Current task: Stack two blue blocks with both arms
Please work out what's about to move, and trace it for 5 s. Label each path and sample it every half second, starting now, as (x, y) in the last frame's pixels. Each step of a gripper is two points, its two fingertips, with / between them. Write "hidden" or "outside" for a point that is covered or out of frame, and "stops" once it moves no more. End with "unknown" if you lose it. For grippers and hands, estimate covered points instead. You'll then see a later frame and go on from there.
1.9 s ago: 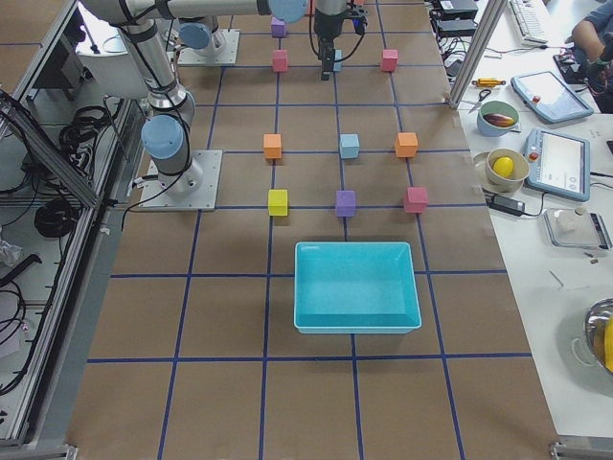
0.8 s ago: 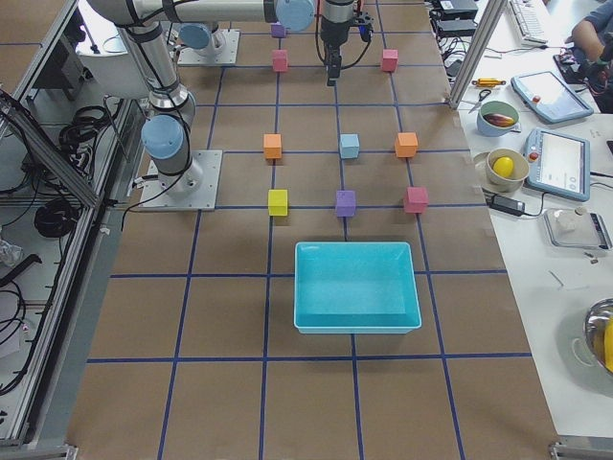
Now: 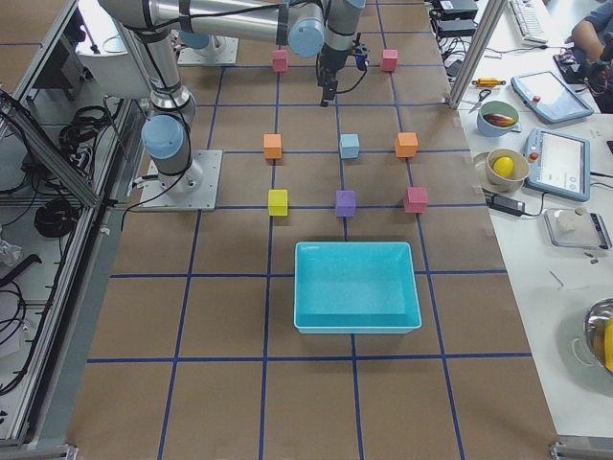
light blue block: (350, 146) (350, 146) (350, 146) (349, 145) (349, 142) (349, 139) (330, 102) (316, 94) (308, 97) stops
left gripper: (325, 105)/(326, 97) (334, 122)/(335, 113) (344, 139)/(344, 129) (351, 151)/(350, 140) (350, 147)/(350, 138) (348, 144)/(349, 135) (328, 106)/(330, 98) (314, 98)/(316, 90) (306, 100)/(308, 93) stops
right gripper: outside outside outside outside outside outside outside outside (342, 20)/(342, 14) (342, 33)/(342, 27) (341, 52)/(341, 45)

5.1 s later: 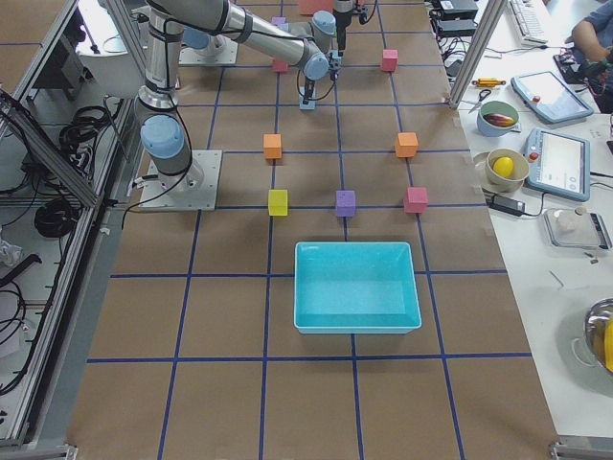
light blue block: (334, 60) (334, 60) (334, 60) (327, 66) (319, 74) (312, 79) (308, 82) stops
left gripper: (306, 103)/(307, 94) (311, 96)/(312, 87) (316, 89)/(317, 80) (320, 89)/(321, 81) (324, 92)/(325, 83) (326, 95)/(327, 86) (323, 94)/(324, 86) (318, 89)/(319, 81) (313, 84)/(314, 76) stops
right gripper: (341, 56)/(341, 49) (338, 59)/(338, 53) (335, 63)/(335, 57) (328, 69)/(328, 63) (319, 76)/(319, 69) (313, 81)/(313, 74) (309, 84)/(309, 77) (309, 84)/(309, 77) (309, 85)/(309, 77) (310, 80)/(310, 72) (312, 69)/(312, 62)

